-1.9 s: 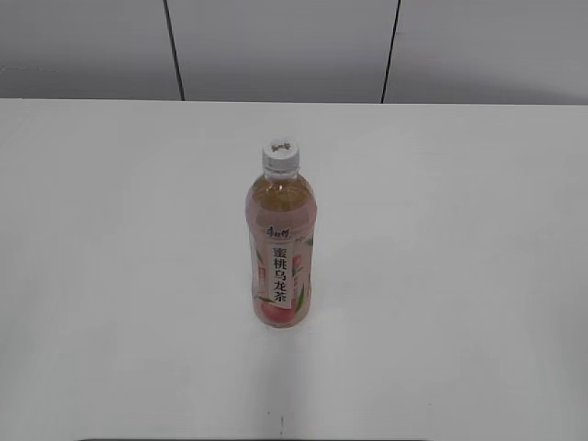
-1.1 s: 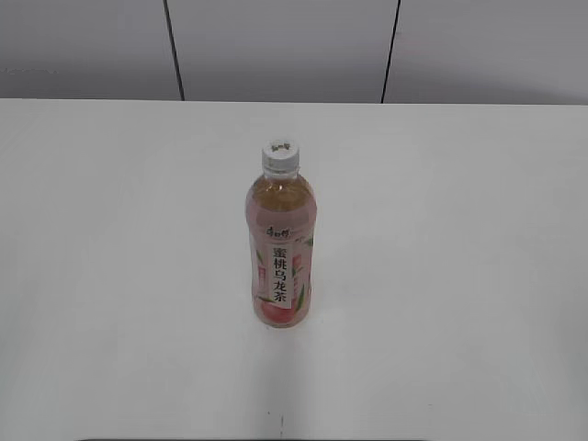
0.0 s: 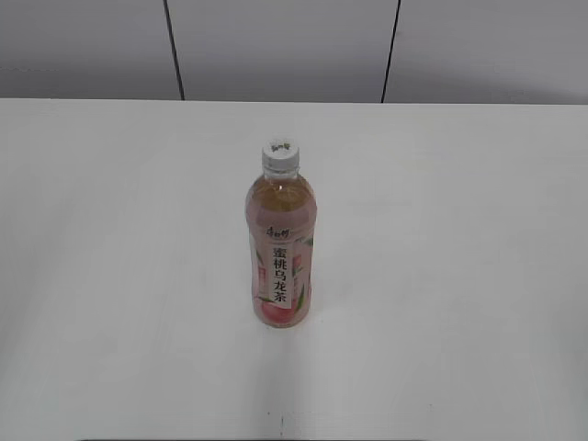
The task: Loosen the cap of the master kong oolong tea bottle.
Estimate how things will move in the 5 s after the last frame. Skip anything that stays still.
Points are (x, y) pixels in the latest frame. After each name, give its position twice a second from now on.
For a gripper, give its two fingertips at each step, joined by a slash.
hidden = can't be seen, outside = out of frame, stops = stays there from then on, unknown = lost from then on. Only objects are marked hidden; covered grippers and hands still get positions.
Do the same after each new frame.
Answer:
robot's left gripper: outside outside outside/(18, 67) (63, 153)/(97, 158) (113, 211)/(147, 224) (141, 188)/(171, 217) (185, 196)/(209, 234) (240, 198)/(263, 241) (269, 185)/(293, 225) (303, 186)/(329, 224) (305, 196)/(324, 224)

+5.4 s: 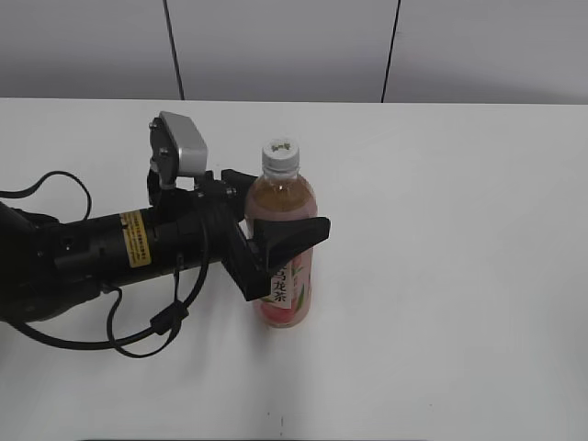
robot's right gripper: outside outside outside outside (578, 59)/outside (386, 26)/(416, 19) (294, 111)/(327, 104) (278, 124)/(319, 116) (267, 151)/(303, 138) (268, 159)/(294, 149) (271, 164)/(286, 146)

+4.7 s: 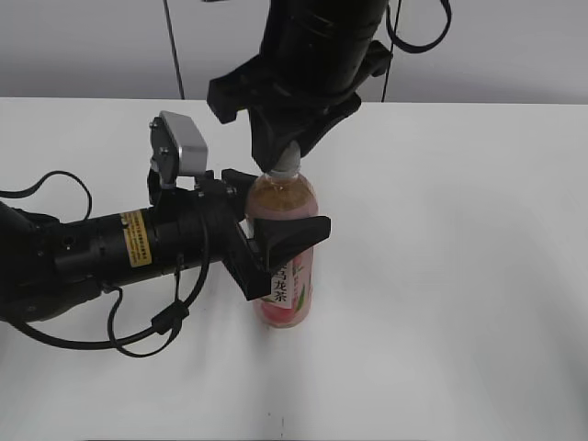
robot's right gripper: (267, 160)/(292, 149) (275, 166)/(282, 143) (286, 167)/(268, 143) (292, 162)/(260, 150) (292, 161)/(260, 150) (292, 176)/(247, 135) (262, 161)/(264, 113) (264, 133)/(309, 113) (251, 133)/(302, 126) (251, 159)/(300, 150) (267, 157)/(294, 148)

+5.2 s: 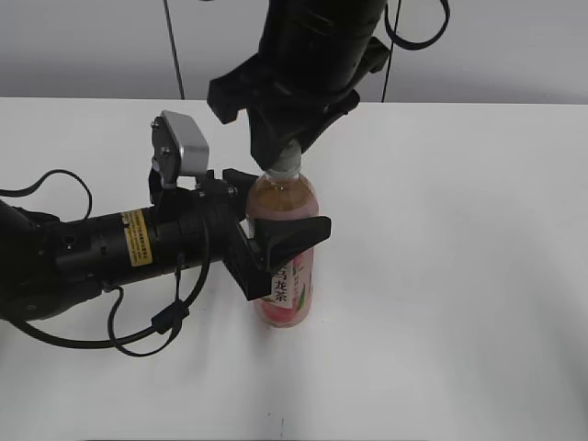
white bottle cap: (283, 152) (283, 152) (282, 152) (282, 151) (295, 130) (309, 108) (318, 96) hidden (526, 191) (525, 268) (512, 284)
robot's right gripper: (268, 159)/(293, 147) (277, 165)/(282, 141) (289, 165)/(269, 142) (295, 159)/(263, 148) (295, 153)/(263, 150) (301, 126)/(268, 123) (351, 98)/(327, 75) (463, 88)/(468, 67) (529, 235)/(547, 225) (507, 263)/(526, 254) (492, 290)/(519, 278)

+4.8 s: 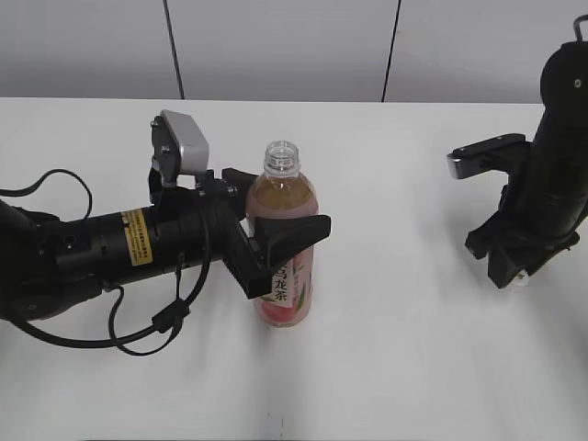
white bottle cap: (515, 275) (507, 297) (503, 307) stops
robot's left gripper: (304, 195)/(324, 222) (304, 195)/(324, 222) (304, 195)/(324, 222) (302, 193)/(324, 222) (297, 182)/(325, 215) (295, 145)/(324, 181) (289, 109)/(321, 146) (273, 59)/(307, 102) outside outside outside
robot's right gripper: (500, 283)/(519, 274) (503, 301)/(545, 285) outside outside stops

